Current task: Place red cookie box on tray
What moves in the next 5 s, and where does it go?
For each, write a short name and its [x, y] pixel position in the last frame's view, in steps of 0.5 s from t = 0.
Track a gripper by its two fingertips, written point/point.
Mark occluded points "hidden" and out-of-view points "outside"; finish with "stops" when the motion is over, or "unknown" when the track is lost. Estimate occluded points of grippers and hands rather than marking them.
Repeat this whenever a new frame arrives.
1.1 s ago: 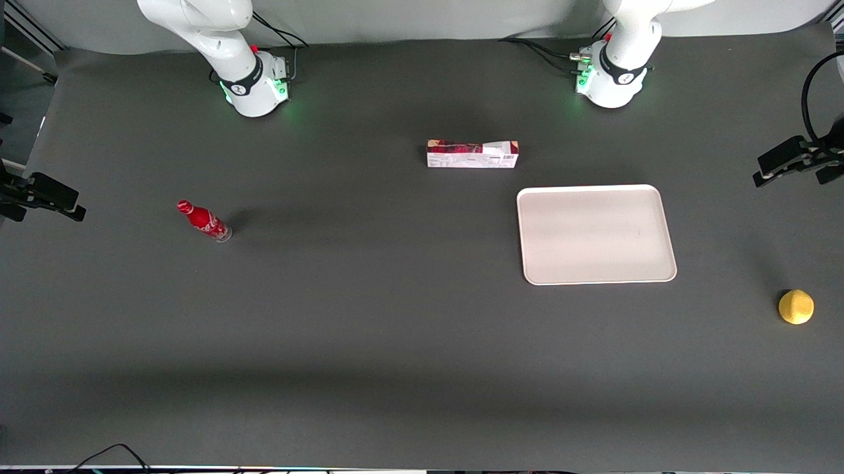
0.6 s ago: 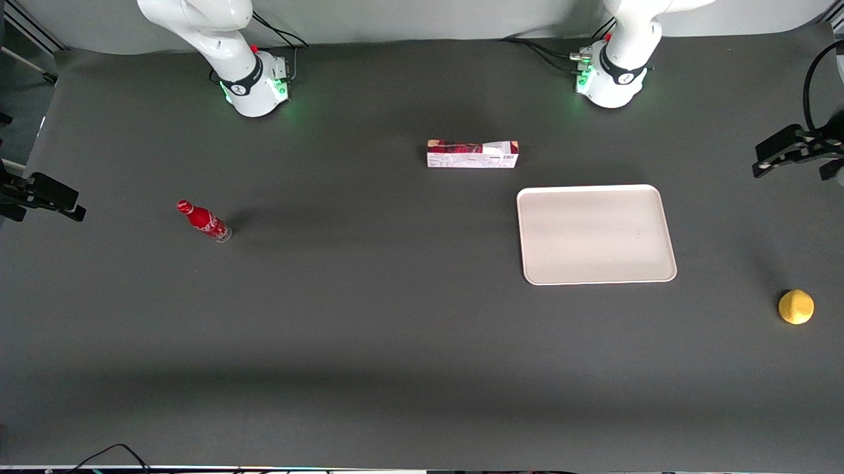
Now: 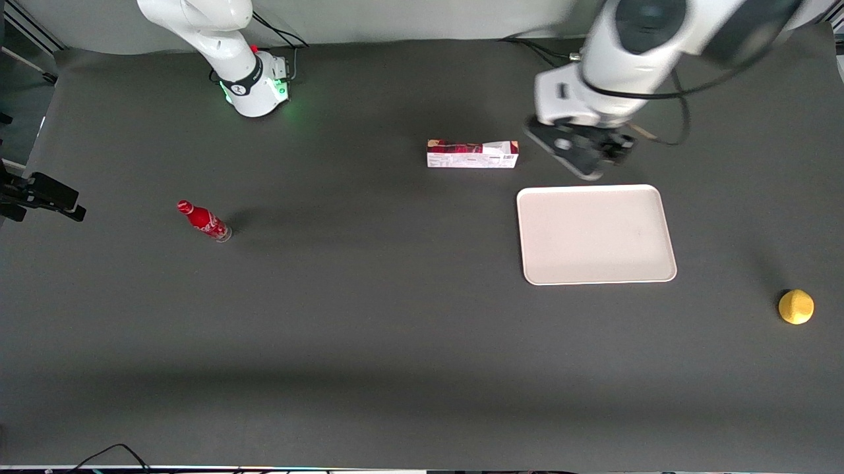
red cookie box: [472, 154] [472, 154] [472, 154] [472, 154] [472, 154] [472, 154] [472, 154] [472, 154] [473, 159] [476, 169] [499, 187]
gripper: [560, 129]/[599, 159] [479, 100]/[496, 134] [462, 106]/[473, 135] [465, 118]/[475, 146] [467, 121]/[474, 149] [471, 127]/[476, 155] [471, 138]/[476, 166] [472, 143]/[477, 169] [473, 159]/[474, 163] [474, 168]/[475, 170] [499, 186]/[501, 188]

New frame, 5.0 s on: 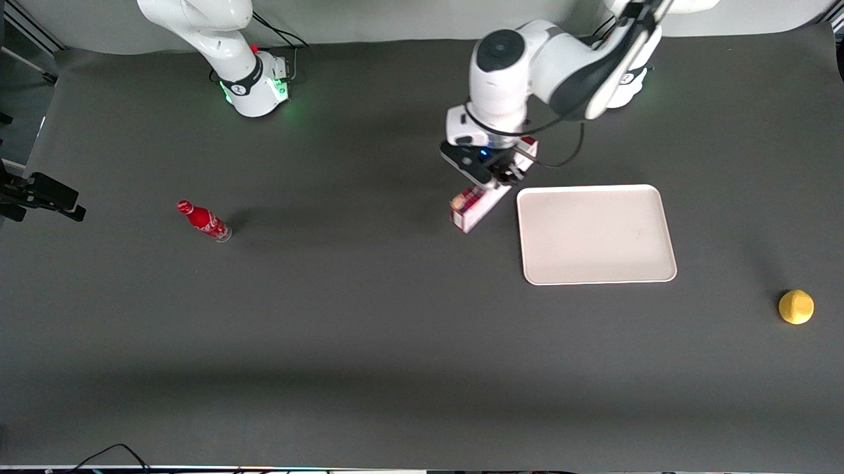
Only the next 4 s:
red cookie box: [494, 186] [560, 201] [625, 217] [679, 231] [667, 232] [660, 234] stops
gripper: [494, 183]/[496, 186] [607, 228]/[612, 229] [704, 231]/[708, 231] [673, 229]/[676, 229] [657, 232]/[660, 232] [657, 233]/[660, 232] [649, 235]/[679, 234] [683, 241]/[724, 239] [719, 224]/[768, 223]

